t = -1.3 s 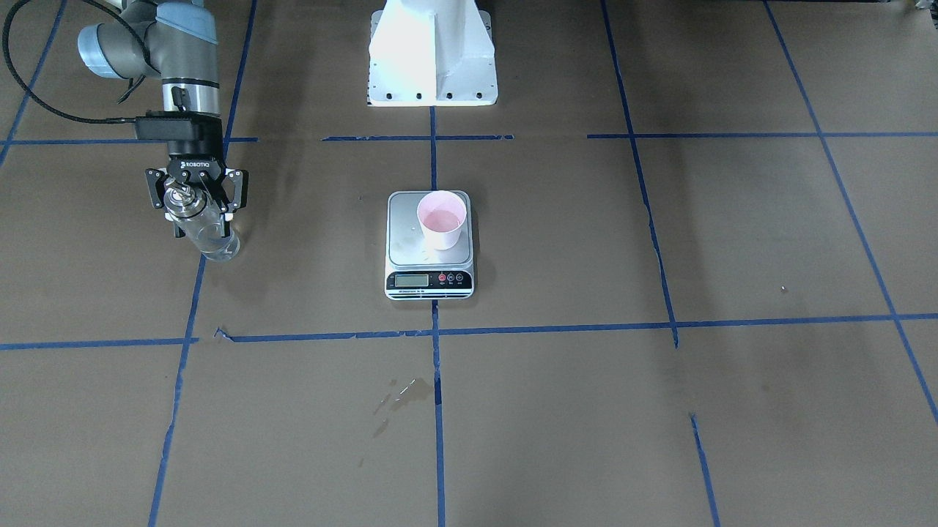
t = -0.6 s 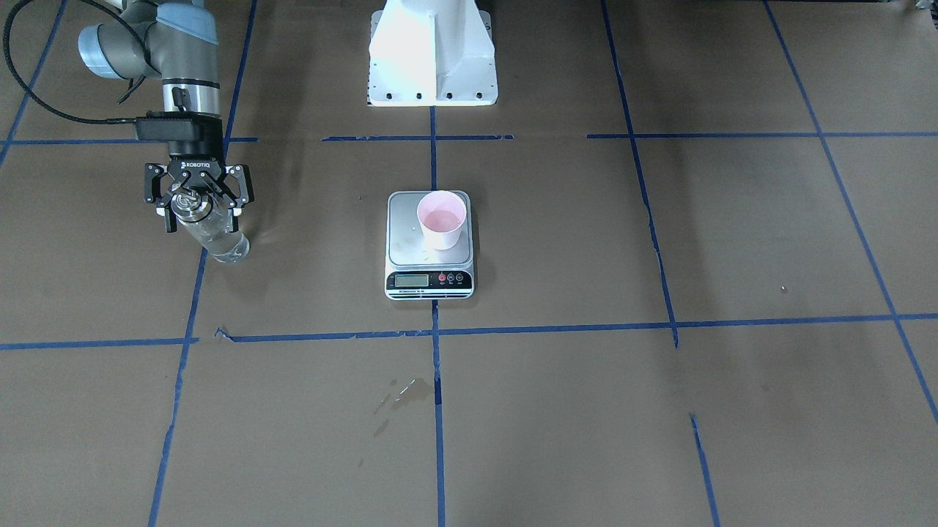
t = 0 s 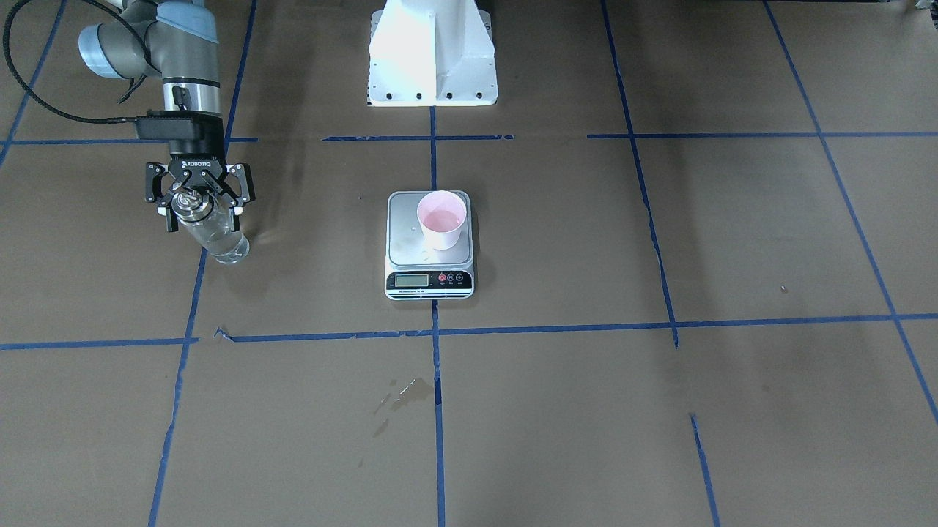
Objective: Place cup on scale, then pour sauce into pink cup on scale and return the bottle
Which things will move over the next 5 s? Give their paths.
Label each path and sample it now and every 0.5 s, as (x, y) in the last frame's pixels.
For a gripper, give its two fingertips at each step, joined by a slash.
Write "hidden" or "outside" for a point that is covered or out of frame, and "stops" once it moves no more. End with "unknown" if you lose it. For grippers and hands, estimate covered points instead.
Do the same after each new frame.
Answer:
robot gripper: (173, 231)/(233, 231) (174, 227)/(235, 225) (175, 222)/(237, 220) (170, 213)/(231, 209) (159, 199)/(219, 193) (81, 213)/(141, 205) (3, 230)/(63, 221) outside outside outside outside

